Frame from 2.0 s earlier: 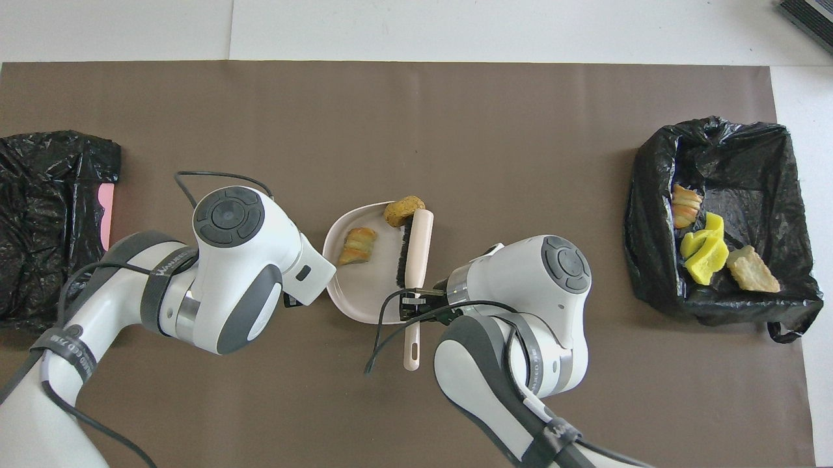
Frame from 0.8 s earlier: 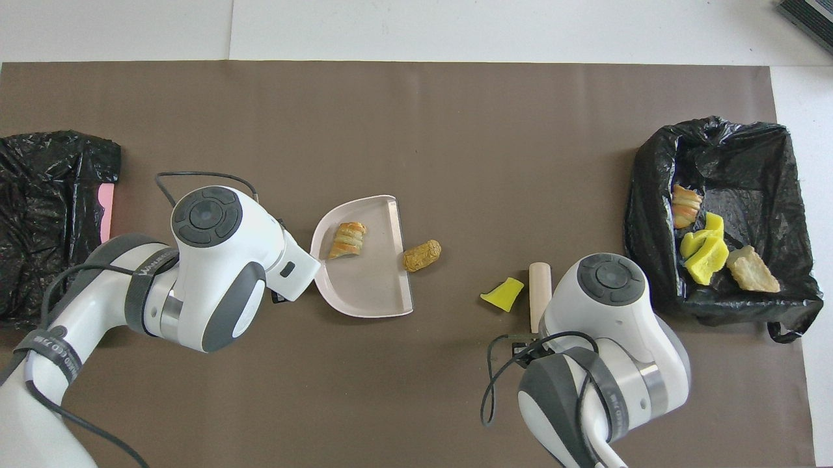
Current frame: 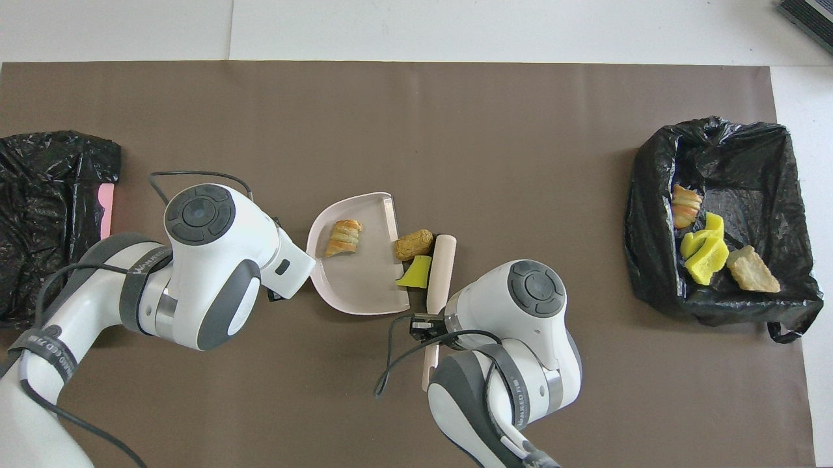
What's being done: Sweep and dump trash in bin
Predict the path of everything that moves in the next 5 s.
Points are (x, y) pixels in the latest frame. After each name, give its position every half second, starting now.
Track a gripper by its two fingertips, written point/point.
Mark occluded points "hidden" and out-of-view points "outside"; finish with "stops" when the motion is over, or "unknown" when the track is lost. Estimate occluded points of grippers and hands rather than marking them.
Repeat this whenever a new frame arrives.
pale pink dustpan: (350, 255) (346, 254) (346, 254) (322, 250) (278, 239) (183, 216) (68, 207) (14, 227) hidden hidden hidden
beige hand brush: (436, 309) (386, 291) (438, 286) (422, 282) (410, 279) (424, 360) (429, 386) stops
striped croissant piece: (344, 237) (337, 235) (337, 235) (316, 231) (274, 218) (181, 195) (51, 193) hidden hidden (9, 265) (18, 258)
brown nugget: (414, 243) (373, 224) (373, 224) (353, 223) (311, 211) (218, 184) (84, 173) hidden hidden (47, 229) (46, 227)
yellow sponge scrap: (415, 273) (368, 254) (376, 269) (352, 268) (308, 259) (215, 237) (93, 231) hidden hidden (1, 296) (1, 287)
robot's left gripper: (288, 273)/(286, 257) (285, 272)/(283, 256) (285, 272)/(283, 256) (268, 266)/(267, 251) (222, 250)/(222, 233) (106, 231)/(106, 213) outside outside outside outside outside
robot's right gripper: (438, 340)/(426, 339) (381, 322)/(369, 319) (438, 320)/(424, 319) (453, 305)/(441, 308) (410, 314)/(397, 315) (416, 372)/(401, 370) (440, 430)/(426, 431) (442, 422)/(429, 423) (456, 408)/(415, 411) (501, 330)/(451, 324) (582, 254)/(527, 243)

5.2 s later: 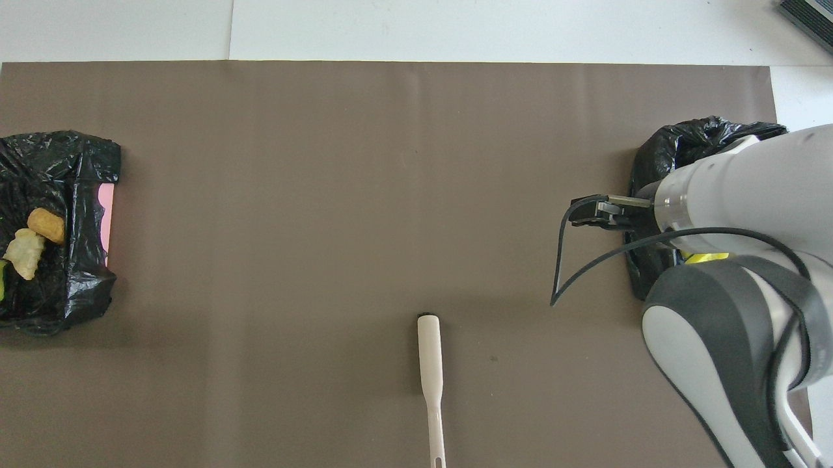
pale pink dustpan: hidden (23, 169) (145, 155) (272, 147) (352, 148) (400, 155) (423, 161) stops
robot's left gripper: outside outside (92, 210)/(76, 198) (262, 208)/(245, 203) (356, 202)/(339, 201) (413, 207)/(397, 207) (428, 210)/(411, 210) (435, 207)/(392, 205) (373, 183)/(319, 178) (243, 194)/(178, 180) (154, 212)/(81, 197)
robot's right gripper: (640, 229)/(580, 218) (723, 229)/(655, 213) (749, 229)/(679, 210) (805, 220)/(732, 212) (811, 224)/(738, 216) (812, 224)/(739, 217) outside/(760, 230) stops

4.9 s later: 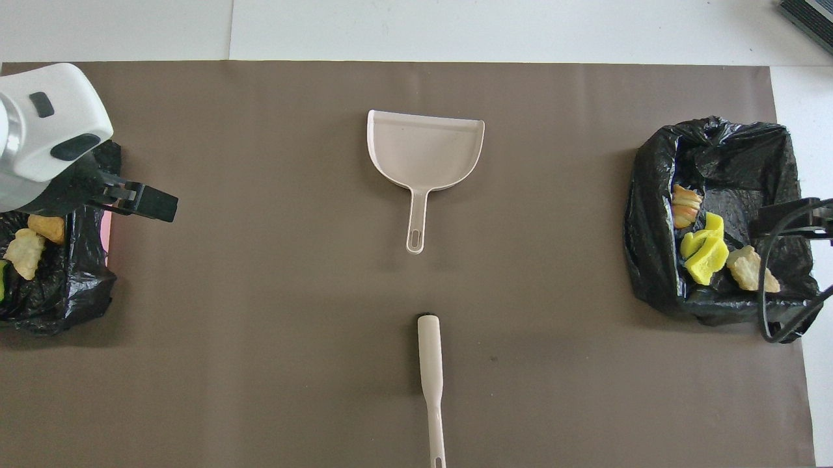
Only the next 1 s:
robot's left gripper: (162, 212)/(90, 196) (142, 214)/(66, 198) (141, 228)/(66, 213)

